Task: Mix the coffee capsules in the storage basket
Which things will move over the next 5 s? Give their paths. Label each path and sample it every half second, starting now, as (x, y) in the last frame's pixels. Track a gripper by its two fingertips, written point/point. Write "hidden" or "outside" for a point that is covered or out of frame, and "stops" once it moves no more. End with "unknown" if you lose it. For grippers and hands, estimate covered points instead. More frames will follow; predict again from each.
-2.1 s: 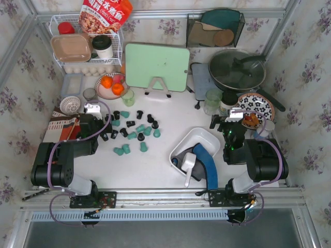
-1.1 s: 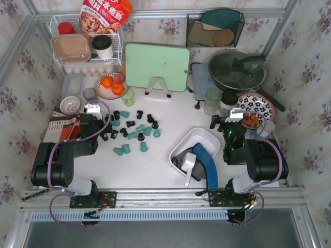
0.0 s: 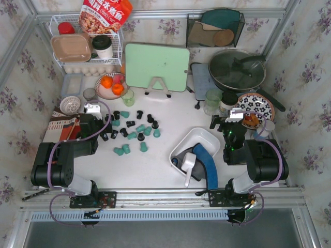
white plastic scoop: (189, 166) (189, 166) (189, 166) (189, 166) (189, 166) (189, 167) (189, 166) (187, 163) (190, 142) (193, 120) (196, 111)
robot's left gripper: (94, 123)/(111, 123) (94, 123)/(111, 123) (94, 122)/(110, 123) (90, 107)/(107, 102) (89, 109)/(105, 100) (98, 112)/(115, 108) (107, 115)/(127, 117) (105, 116)/(125, 121) (115, 120)/(134, 125) (155, 129)/(168, 140) (181, 130)/(190, 140)
robot's right gripper: (213, 115)/(230, 115) (213, 115)/(230, 115) (214, 115)/(231, 116) (227, 97)/(244, 105) (193, 122)/(210, 122) (181, 150)/(198, 149) (186, 159)/(200, 160) (183, 154)/(192, 155) (183, 138)/(191, 138) (192, 111)/(201, 112) (196, 106)/(203, 108)

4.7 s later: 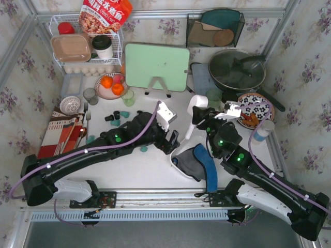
white plastic scoop: (195, 113) (197, 110) (195, 105) (186, 106) (178, 107) stops
blue and gray oven mitt: (198, 165) (198, 165) (198, 165) (198, 165) (198, 165) (198, 165) (198, 165) (198, 165) (197, 163) (209, 136) (257, 133)
robot's left gripper: (167, 131)/(179, 143) (187, 129)/(195, 137) (183, 118)/(187, 120) (170, 114)/(172, 117) (166, 109)/(170, 114) (166, 104)/(171, 110) (148, 114)/(158, 122) (133, 126)/(145, 134) (122, 131)/(135, 140) (118, 130)/(132, 140) (118, 133)/(131, 143)
robot's right gripper: (195, 106)/(203, 108) (196, 107)/(203, 109) (202, 107)/(217, 111) (199, 123)/(216, 126) (197, 136)/(213, 137) (195, 144)/(210, 145) (209, 148)/(223, 155) (208, 157)/(217, 162) (207, 153)/(207, 153) (210, 122)/(210, 122) (272, 110)/(272, 110)

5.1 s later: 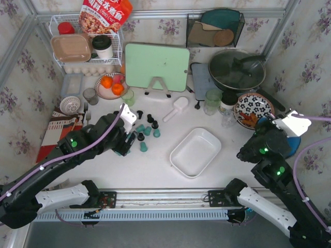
blue and gray oven mitt: (274, 138) (246, 132) (252, 166) (250, 168) (250, 168) (251, 170) (251, 170) (251, 170) (251, 172) stops
white rectangular storage basket: (195, 153) (195, 153) (195, 153) (195, 153) (195, 153) (195, 153) (196, 153) (196, 151) (193, 138) (189, 137) (187, 133)
robot's right gripper: (277, 117)/(277, 117) (269, 129)/(269, 129) (264, 124)/(275, 134) (225, 114)/(241, 116) (227, 120)/(245, 128) (226, 101)/(244, 109) (215, 147)/(224, 153) (215, 159)/(215, 159) (212, 132)/(212, 132) (199, 121)/(199, 121) (200, 124)/(200, 124)

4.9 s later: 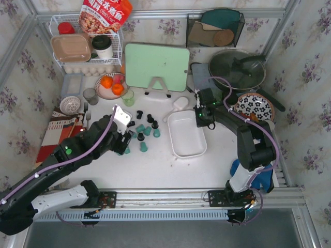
robot's left gripper: (115, 131)/(129, 140) (113, 129)/(127, 138) (113, 129)/(127, 138) (118, 131)/(132, 138) (125, 141)/(138, 143) (122, 147)/(134, 148) (125, 150)/(133, 149) (126, 150)/(132, 149) (130, 149)/(134, 149) (140, 138)/(144, 139) (156, 139)/(158, 143)
robot's right gripper: (199, 126)/(199, 126) (197, 122)/(204, 122) (198, 106)/(213, 106) (202, 100)/(221, 102) (194, 101)/(211, 102) (190, 109)/(205, 109) (185, 111)/(200, 110) (182, 112)/(197, 111) (178, 116)/(192, 115) (171, 119)/(185, 112) (167, 118)/(179, 111)

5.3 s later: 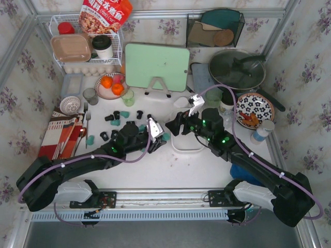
robot's left gripper: (164, 137)/(166, 141) (167, 133)/(169, 138) (168, 135)/(170, 140) (167, 130)/(172, 141) (140, 129)/(156, 138) (124, 146)/(141, 147) (135, 147)/(148, 146) (140, 148)/(147, 147) (145, 145)/(150, 145) (160, 138)/(163, 141) (168, 134)/(170, 138)
robot's right gripper: (166, 124)/(176, 118) (166, 132)/(174, 127) (166, 136)/(173, 133) (168, 133)/(172, 132) (185, 126)/(192, 125) (185, 130)/(192, 128) (183, 129)/(192, 127) (182, 129)/(191, 127) (182, 129)/(191, 127) (176, 124)/(185, 121) (166, 131)/(173, 127)

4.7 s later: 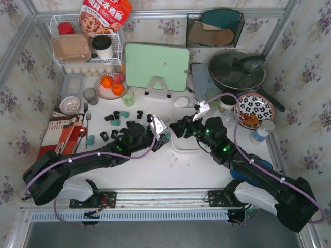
teal coffee capsule: (167, 136) hidden hidden (186, 133) (186, 132) (186, 133) (187, 134) (188, 135) hidden hidden hidden
robot's left gripper: (166, 136)/(169, 139) (168, 134)/(170, 138) (168, 130)/(171, 136) (149, 121)/(163, 131) (130, 133)/(145, 135) (135, 136)/(142, 137) (137, 137)/(142, 137) (141, 137)/(141, 137) (144, 131)/(144, 131) (135, 127)/(144, 128) (137, 126)/(141, 127)
robot's right gripper: (170, 124)/(178, 121) (166, 133)/(173, 129) (168, 132)/(169, 132) (183, 126)/(187, 125) (184, 128)/(190, 127) (185, 128)/(192, 127) (189, 128)/(196, 127) (191, 125)/(202, 125) (185, 126)/(196, 124) (183, 127)/(194, 125) (182, 127)/(193, 125)

